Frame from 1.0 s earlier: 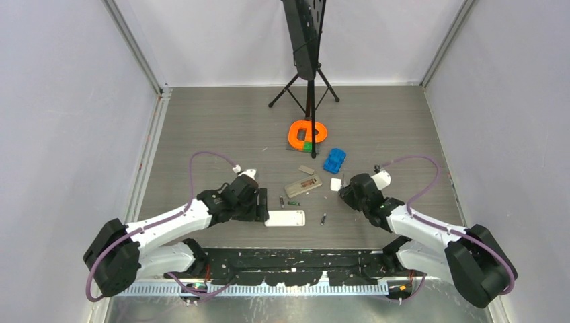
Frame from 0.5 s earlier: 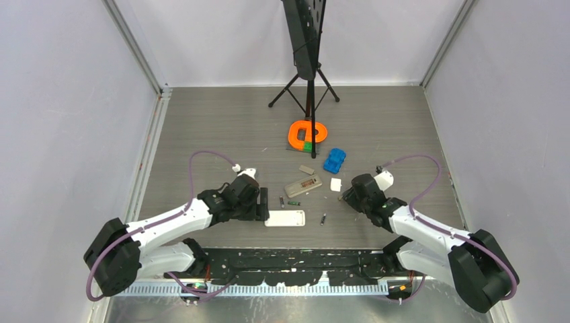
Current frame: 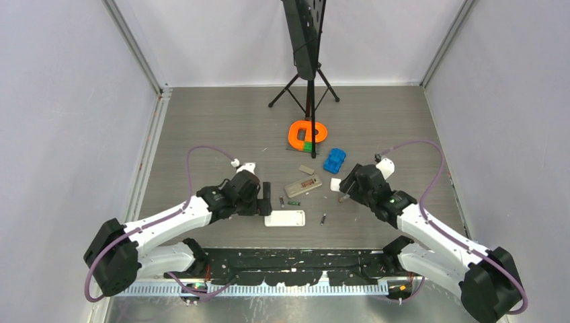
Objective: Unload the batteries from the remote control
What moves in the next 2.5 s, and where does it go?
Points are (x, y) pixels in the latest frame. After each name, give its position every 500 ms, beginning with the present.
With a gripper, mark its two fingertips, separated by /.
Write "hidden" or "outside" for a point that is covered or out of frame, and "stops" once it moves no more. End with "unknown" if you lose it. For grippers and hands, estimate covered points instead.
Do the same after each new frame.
robot's left gripper: (245, 208)/(270, 208) (236, 191)/(261, 187) (220, 178)/(243, 167) (202, 183)/(227, 172) stops
robot's right gripper: (342, 183)/(356, 191) (355, 167)/(376, 175) (378, 146)/(399, 160) (379, 146)/(401, 161) (384, 153)/(407, 168) (383, 156)/(406, 171)

